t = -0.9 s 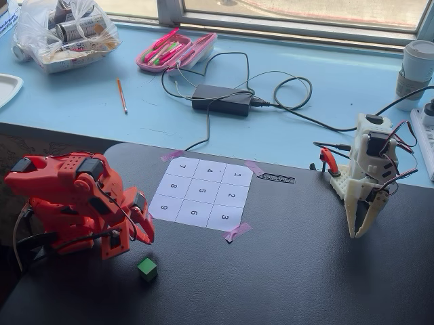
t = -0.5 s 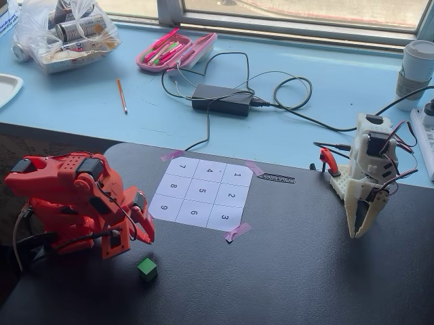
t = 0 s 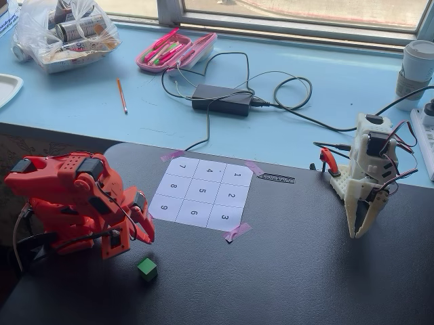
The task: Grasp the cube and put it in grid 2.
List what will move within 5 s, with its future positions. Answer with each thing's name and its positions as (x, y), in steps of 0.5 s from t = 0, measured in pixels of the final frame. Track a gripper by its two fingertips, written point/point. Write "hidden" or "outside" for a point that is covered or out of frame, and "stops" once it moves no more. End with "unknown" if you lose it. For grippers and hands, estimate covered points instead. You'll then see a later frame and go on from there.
small green cube: (147, 269) (147, 269) (147, 269) (147, 269) (147, 269) (147, 269) (147, 269) (147, 270) (145, 265) (179, 238) hidden
left red gripper: (153, 242)/(149, 244) (153, 242)/(149, 244) (152, 242)/(149, 244) (154, 249)/(145, 248) (157, 260)/(139, 253) (158, 270)/(134, 259) (150, 278)/(133, 266) (156, 278)/(138, 268) (154, 273)/(137, 264) (188, 242)/(170, 237) (213, 203)/(196, 202)

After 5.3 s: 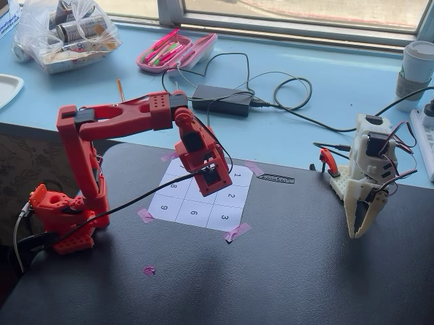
left red gripper: (225, 179)/(209, 180) (234, 174)/(218, 176) (237, 186)/(221, 187) (239, 192)/(222, 193) (242, 187)/(222, 190) (245, 175)/(222, 182) (236, 150)/(216, 163) (182, 200)/(160, 210) (163, 233)/(143, 238) (154, 241)/(148, 244) (153, 242)/(149, 245)

